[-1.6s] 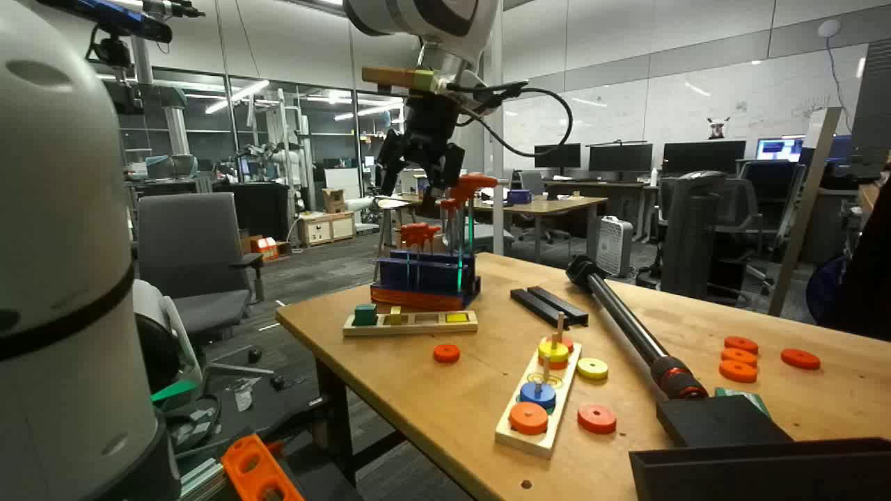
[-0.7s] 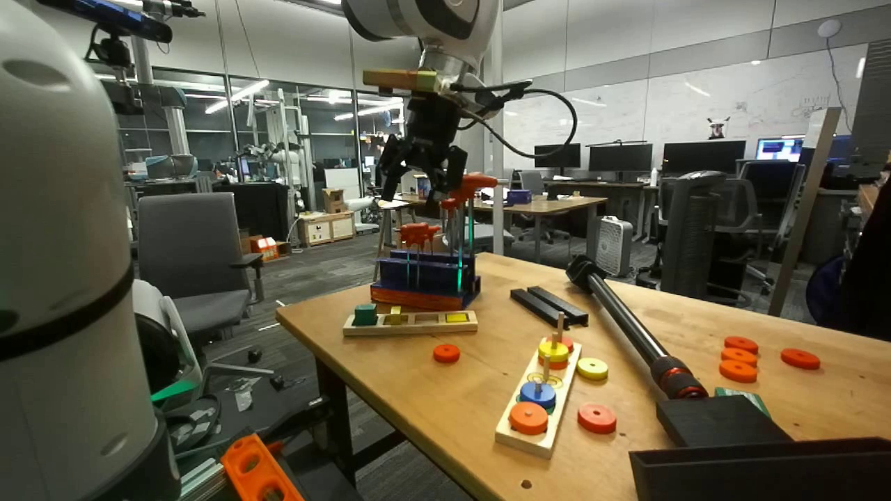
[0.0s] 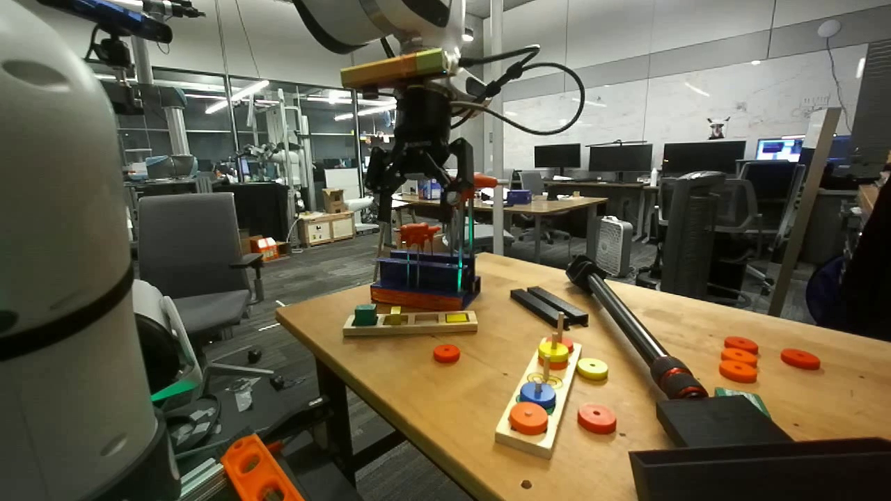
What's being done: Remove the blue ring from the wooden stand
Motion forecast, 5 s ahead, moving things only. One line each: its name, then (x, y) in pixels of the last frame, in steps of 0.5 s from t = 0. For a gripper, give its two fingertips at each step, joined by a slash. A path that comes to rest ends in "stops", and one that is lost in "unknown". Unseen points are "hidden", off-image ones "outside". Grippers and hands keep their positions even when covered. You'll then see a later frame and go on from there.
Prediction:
gripper: (445, 222)/(388, 223) (441, 226)/(374, 230) (472, 234)/(400, 236) (510, 244)/(431, 242) (531, 282)/(445, 272) (540, 309)/(452, 298) (559, 331)/(473, 328) (584, 351)/(504, 360) (607, 373)/(528, 387) stops

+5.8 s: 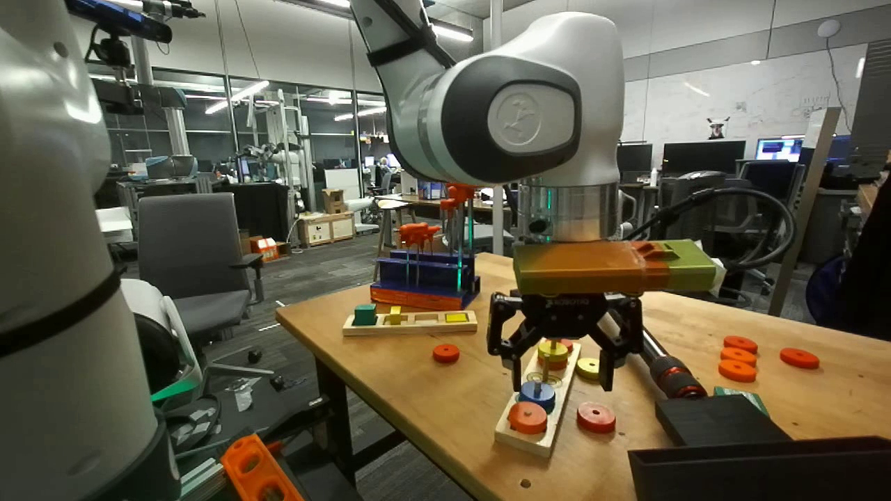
blue ring: (537, 397) (536, 396) (534, 395) (535, 393) (545, 390) (550, 385) (534, 367) (484, 324) (443, 296) (436, 301) (484, 313)
wooden peg stand: (542, 395) (540, 395) (539, 395) (539, 394) (548, 392) (551, 387) (542, 381) (529, 376) stops
orange ring: (528, 417) (526, 416) (524, 415) (525, 413) (539, 412) (545, 408) (529, 401) (501, 392) stops
gripper: (601, 386)/(520, 387) (597, 398)/(517, 399) (591, 398)/(513, 399) (588, 395)/(510, 398) (578, 397)/(523, 400) (575, 390)/(537, 393) (554, 376)/(520, 379) (503, 325)/(470, 328) (458, 295)/(429, 298) (451, 303)/(422, 307) (499, 317)/(471, 320)

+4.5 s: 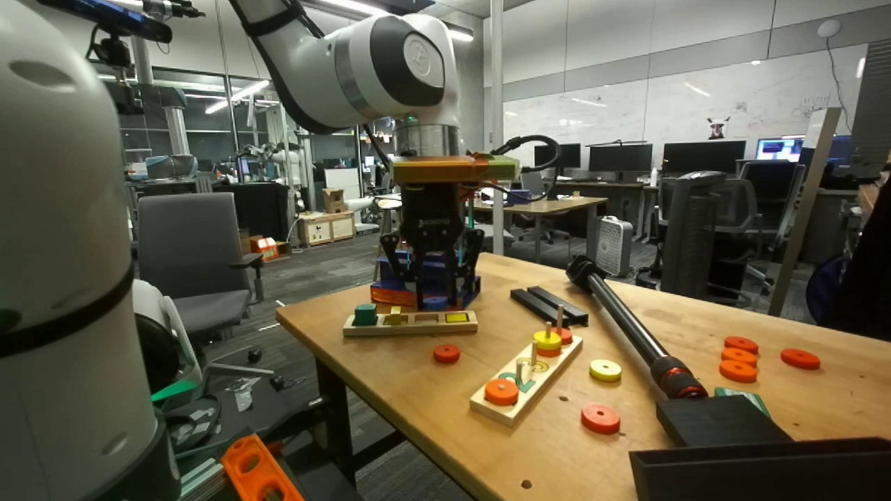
blue ring: (436, 302) (488, 314) (513, 313) (508, 307) (487, 336) stops
gripper: (452, 305)/(423, 308) (503, 317)/(475, 320) (527, 317)/(503, 320) (522, 309)/(500, 312) (533, 306)/(489, 311) (528, 302)/(483, 305) (488, 245)/(432, 237) (394, 150)/(333, 143) (290, 31)/(232, 40) outside outside

